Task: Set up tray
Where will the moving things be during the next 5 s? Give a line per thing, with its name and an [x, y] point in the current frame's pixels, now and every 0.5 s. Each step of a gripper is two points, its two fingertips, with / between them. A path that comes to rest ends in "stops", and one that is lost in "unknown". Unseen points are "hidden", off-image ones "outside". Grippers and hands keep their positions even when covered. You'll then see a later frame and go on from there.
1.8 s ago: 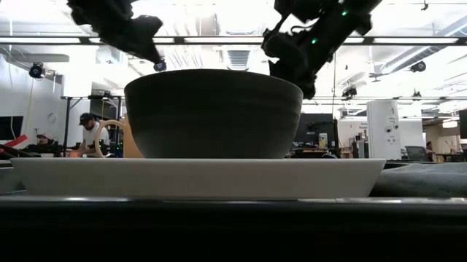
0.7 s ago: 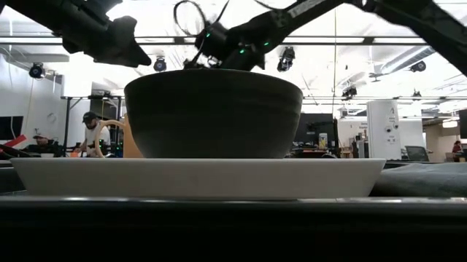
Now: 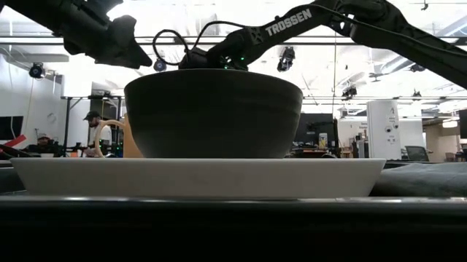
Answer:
orange mug: [144, 144] [144, 144] [144, 144] [144, 144] [142, 143] [142, 143] [142, 143] [135, 143] [129, 143] stops
robot's right gripper: [180, 148]/[183, 151] [175, 156]/[177, 159] [171, 160]/[173, 163] [176, 172]/[179, 174] [171, 166]/[175, 168] [172, 162]/[176, 164] [169, 165]/[174, 165] [161, 160]/[167, 161] [156, 160]/[161, 162] [158, 168]/[164, 167] [162, 178]/[168, 177]

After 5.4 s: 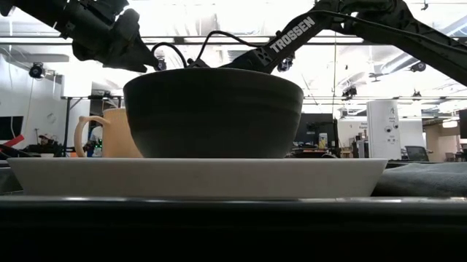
knife with teal handle: hidden hidden hidden hidden [296, 93] [337, 105] [386, 100] [411, 150] [421, 162] [423, 165] [423, 165]
robot's left gripper: [142, 67]/[154, 63] [135, 54]/[147, 49] [116, 72]/[126, 68] [107, 77]/[119, 76] [107, 77]/[119, 77] [107, 79]/[118, 80] [106, 80]/[117, 80] [106, 81]/[117, 81] [105, 83]/[115, 84] stops
robot's right gripper: [164, 179]/[169, 178] [170, 181]/[170, 181] [184, 158]/[184, 158] [227, 124]/[227, 124] [276, 93]/[277, 93] [310, 112]/[311, 113] [354, 105]/[355, 105] [386, 150]/[388, 150] [409, 162]/[410, 162] [413, 188]/[414, 188] [411, 183]/[428, 182]

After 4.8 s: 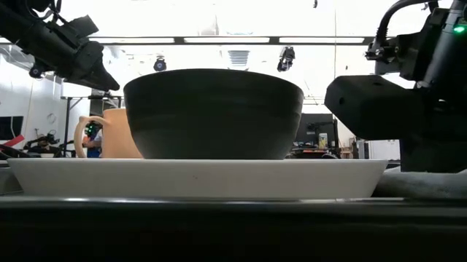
spoon with teal handle: hidden hidden hidden hidden hidden hidden hidden hidden [275, 112] [328, 53] [417, 36]
robot's left gripper: [105, 85]/[115, 85] [106, 85]/[115, 86] [106, 92]/[114, 92] [105, 102]/[108, 101] [104, 107]/[107, 107] [104, 111]/[106, 112] [102, 114]/[104, 114] [101, 115]/[103, 115] [102, 113]/[106, 113] [105, 108]/[111, 108] [100, 113]/[105, 113]
robot's right gripper: [413, 186]/[422, 186] [395, 133]/[411, 132] [276, 73]/[286, 73] [248, 113]/[256, 112] [227, 158]/[232, 156] [231, 165]/[237, 164] [231, 174]/[236, 172] [232, 172]/[232, 172] [246, 108]/[246, 108] [303, 41]/[303, 41] [419, 11]/[419, 11]

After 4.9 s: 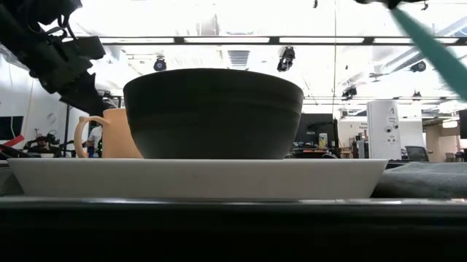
spoon with teal handle: [414, 31] [427, 56] [441, 82] [450, 107] [443, 131] [436, 155] [432, 170] stops
robot's left gripper: [101, 112]/[106, 112] [99, 114]/[104, 114] [103, 112]/[108, 111] [107, 113]/[112, 111] [108, 114]/[112, 112] [108, 114]/[112, 113] [109, 110]/[113, 108] [107, 106]/[110, 102] stops
robot's right gripper: [384, 8]/[384, 8] [460, 46]/[460, 46] [461, 59]/[461, 59] [454, 111]/[454, 112] [435, 163]/[435, 163] [424, 161]/[424, 162] [435, 126]/[436, 127] outside outside outside outside

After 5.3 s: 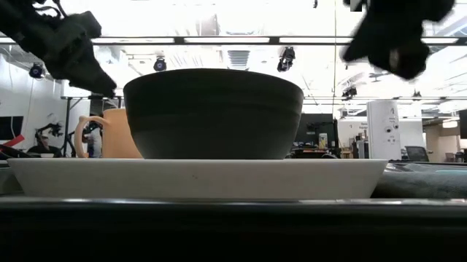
robot's left gripper: [111, 93]/[114, 88] [111, 58]/[105, 46] [111, 42]/[96, 24] [107, 45]/[91, 26] [111, 49]/[95, 32] [110, 46]/[94, 28] [110, 45]/[94, 27] [110, 45]/[94, 25] [110, 47]/[95, 27] [112, 62]/[99, 46] [113, 69]/[100, 54]
robot's right gripper: [353, 68]/[354, 69] outside outside outside outside outside outside outside outside outside [397, 17]/[396, 17]

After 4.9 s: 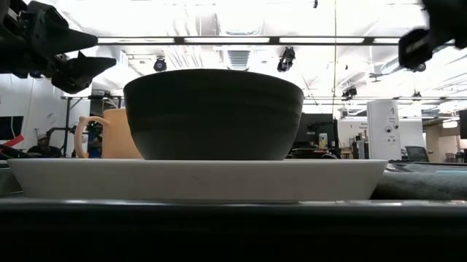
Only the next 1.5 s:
robot's left gripper: [113, 68]/[100, 52] [114, 77]/[101, 63] [114, 88]/[102, 76] [114, 99]/[102, 90]
robot's right gripper: outside [371, 48]/[371, 49] stops

